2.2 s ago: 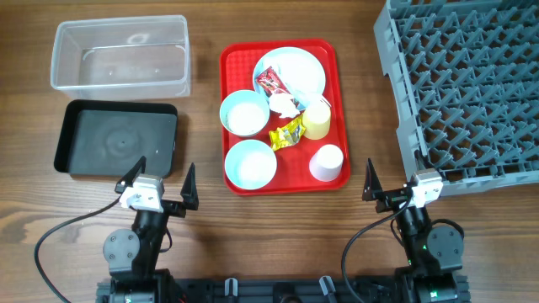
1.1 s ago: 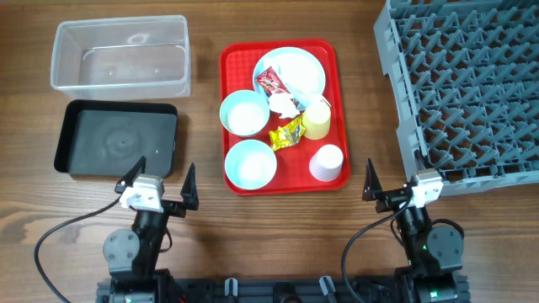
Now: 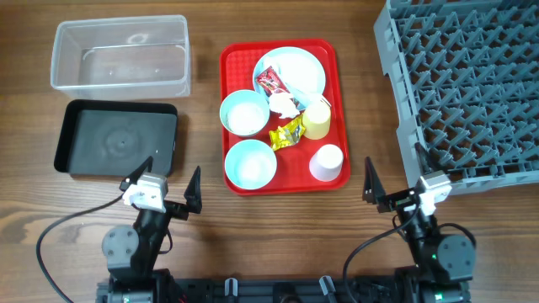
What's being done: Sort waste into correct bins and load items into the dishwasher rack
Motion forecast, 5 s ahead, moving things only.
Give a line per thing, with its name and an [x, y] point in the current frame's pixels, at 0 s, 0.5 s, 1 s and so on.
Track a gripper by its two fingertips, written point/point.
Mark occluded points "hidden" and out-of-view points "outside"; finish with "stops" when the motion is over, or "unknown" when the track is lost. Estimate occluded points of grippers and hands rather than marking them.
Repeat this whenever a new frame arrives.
crumpled white napkin: [284, 104] [284, 104] [284, 104] [284, 104] [284, 105] [261, 92] [203, 57] [168, 47] [168, 61] stops
robot's left gripper: [153, 158]/[197, 167] [152, 103]/[198, 113] [254, 52]/[289, 73] [268, 79]/[293, 96] [274, 97]/[286, 105] [284, 91]/[285, 92] [245, 51]/[245, 51] [124, 38]/[148, 33] [219, 40]/[254, 48] [264, 71]/[290, 81] [274, 84]/[287, 89]
robot's right gripper: [368, 157]/[414, 144] [369, 94]/[420, 78] [360, 101]/[405, 93] [369, 110]/[401, 105] stops

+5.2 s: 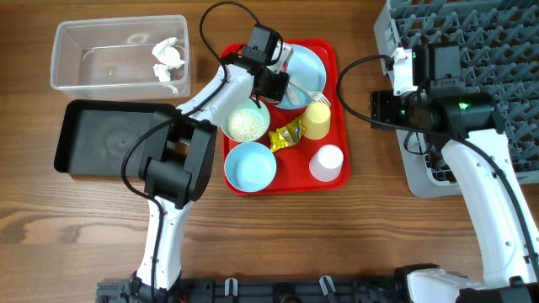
red wrapper: [275, 85] hidden hidden [109, 73] [109, 73] [109, 73] [109, 73] [109, 73] [109, 73] [109, 73] [105, 72]
yellow wrapper: [287, 134] [287, 134] [287, 134] [287, 134] [287, 134] [287, 134] [288, 135] [294, 141] [225, 90] [155, 38] [135, 55]
robot's left gripper: [280, 87]/[280, 87] [245, 32]/[245, 32] [132, 39]/[173, 36] [237, 74]/[272, 84] [267, 125]/[295, 139] [279, 127]/[295, 135] [280, 130]/[293, 136] [288, 135]/[288, 135] [288, 109]/[288, 109] [135, 25]/[135, 25] [137, 44]/[179, 43]

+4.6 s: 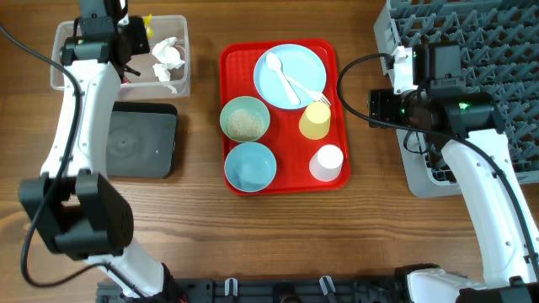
yellow wrapper: [141, 28] [134, 61] [129, 82] [129, 82] [129, 82] [129, 82] hidden [129, 82] stops
green bowl: [245, 120] [245, 120] [245, 120] [247, 120] [245, 116] [203, 116] [158, 114] [142, 121] [146, 132] [134, 124] [138, 119]
white rice: [244, 125] [244, 125] [244, 125] [247, 125] [245, 121] [204, 120] [157, 118] [135, 126] [139, 141] [130, 144] [133, 148]
robot's left gripper: [126, 33]/[129, 33] [173, 50]/[213, 53] [263, 104]/[289, 116] [272, 127]/[277, 129] [271, 121]/[271, 121] [228, 110]/[228, 110] [174, 100]/[174, 100] [148, 105]/[148, 105] [149, 118]/[149, 118] [132, 110]/[132, 110] [132, 104]/[132, 104]

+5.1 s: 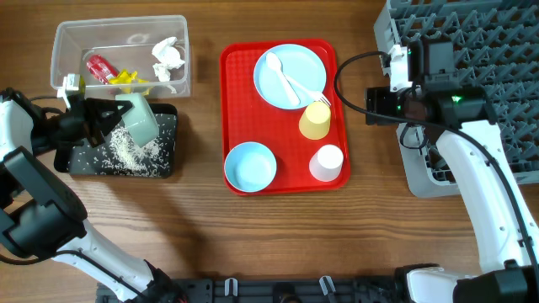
green bowl: [138, 119] [137, 107] [156, 100] [214, 91] [241, 99] [245, 104] stops
robot's left gripper: [131, 104]/[131, 104] [125, 91]/[124, 91] [123, 89]/[123, 89] [189, 88]/[189, 88] [269, 107]/[269, 107] [259, 107]/[267, 111] [195, 86]/[236, 87] [158, 89]/[200, 82] [159, 99]/[200, 91] stops
robot's right gripper: [366, 104]/[399, 100] [363, 104]/[401, 100] [362, 104]/[402, 100] [361, 105]/[401, 100] [360, 108]/[401, 104] [360, 108]/[401, 104] [342, 102]/[382, 96] [309, 142]/[349, 133] [313, 162]/[352, 156] [316, 166]/[344, 162] [321, 168]/[344, 165]

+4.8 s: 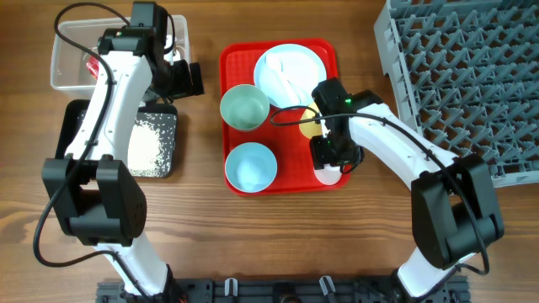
pale pink cup: [328, 167] [334, 157] [411, 134] [499, 133] [519, 145] [520, 152] stops
robot's right gripper: [319, 166]/[341, 162] [324, 154]/[348, 150] [394, 119]/[422, 123] [506, 120]/[530, 138] [522, 123]/outside [515, 138]/outside [528, 111]/outside [333, 63]/[377, 62] [307, 112]/[340, 109] [306, 125]/[331, 123] [308, 119]/[332, 117]

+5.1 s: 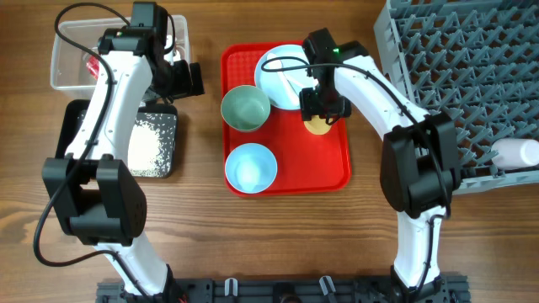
yellow cup: [318, 117] [332, 118] [345, 119] [380, 126] [425, 143] [469, 160] [463, 160] stops
robot's right gripper: [308, 117]/[332, 115] [309, 111]/[333, 109] [318, 130]/[344, 126] [407, 112]/[438, 119] [473, 142]/[498, 160] [466, 144]/[495, 166] [446, 120]/[482, 141] [274, 119]/[310, 112] [267, 157]/[278, 154] [265, 154]/[267, 154] [273, 156]/[273, 156]

